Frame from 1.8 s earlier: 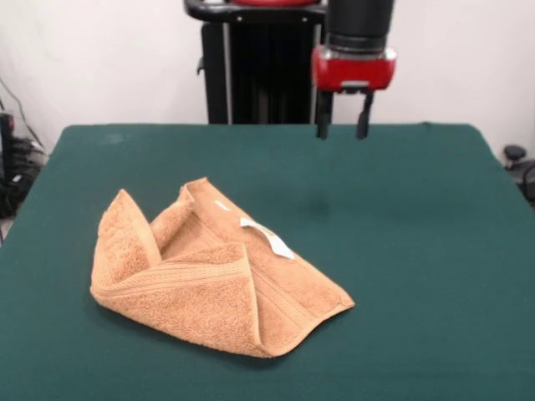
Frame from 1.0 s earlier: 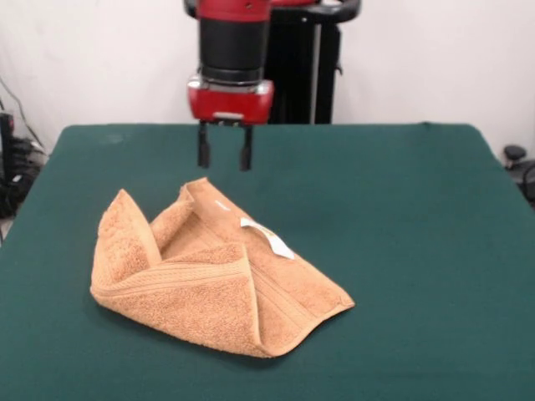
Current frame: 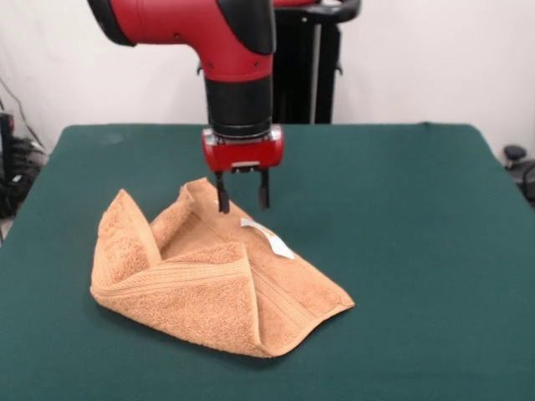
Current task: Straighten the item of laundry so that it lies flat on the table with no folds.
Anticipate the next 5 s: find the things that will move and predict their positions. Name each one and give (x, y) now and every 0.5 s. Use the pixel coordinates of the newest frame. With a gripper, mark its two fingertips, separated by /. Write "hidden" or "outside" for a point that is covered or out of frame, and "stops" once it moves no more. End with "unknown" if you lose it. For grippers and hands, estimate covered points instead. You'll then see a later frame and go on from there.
orange towel: (214, 274) (214, 274) (214, 274) (214, 275) (215, 274) (217, 272) (227, 256) (266, 211) (291, 200) (297, 190) (248, 187)
gripper: (261, 208)/(232, 211) (256, 207)/(227, 209) (238, 200)/(209, 200) (236, 222)/(208, 222) (235, 223)/(217, 223) (226, 223)/(226, 223) (244, 199)/(244, 199) (295, 153)/(295, 153) (332, 149)/(332, 149) (336, 129)/(336, 129) (277, 98)/(277, 98)

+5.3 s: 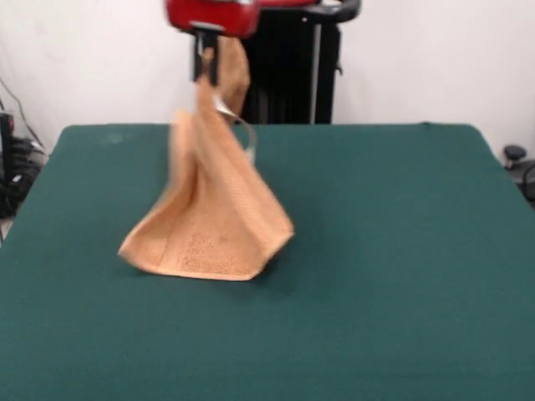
orange towel: (211, 185) (155, 167) (167, 175) (189, 191) (213, 202) (247, 204) (283, 196) (297, 192) stops
gripper: (211, 86)/(211, 86) (125, 55)/(125, 55) (147, 63)/(147, 63) (203, 96)/(203, 96) (280, 132)/(280, 132) (347, 148)/(347, 148) (383, 137)/(383, 137) (383, 143)/(383, 143) (390, 142)/(373, 148) (366, 140)/(340, 146) (289, 147)/(262, 146)

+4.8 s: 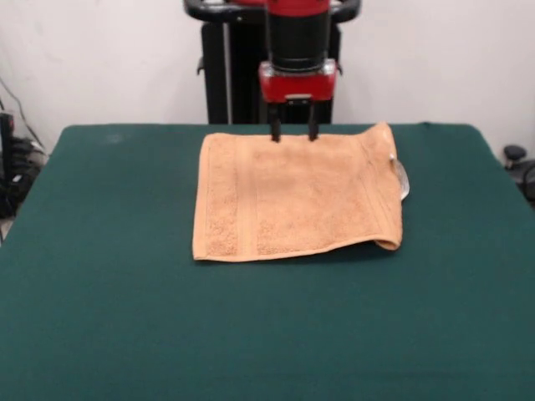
orange towel: (298, 193) (298, 193) (298, 194) (298, 194) (292, 196) (291, 197) (291, 197) (286, 198) (251, 205) (225, 210) (210, 216)
gripper: (311, 140)/(284, 141) (262, 173)/(234, 170) (235, 206)/(208, 202) (228, 214)/(201, 210) (223, 214)/(205, 212) (213, 214)/(212, 214) (212, 213)/(212, 212) (210, 209)/(210, 209) (170, 194)/(170, 194) (135, 191)/(135, 191) (128, 198)/(105, 191)

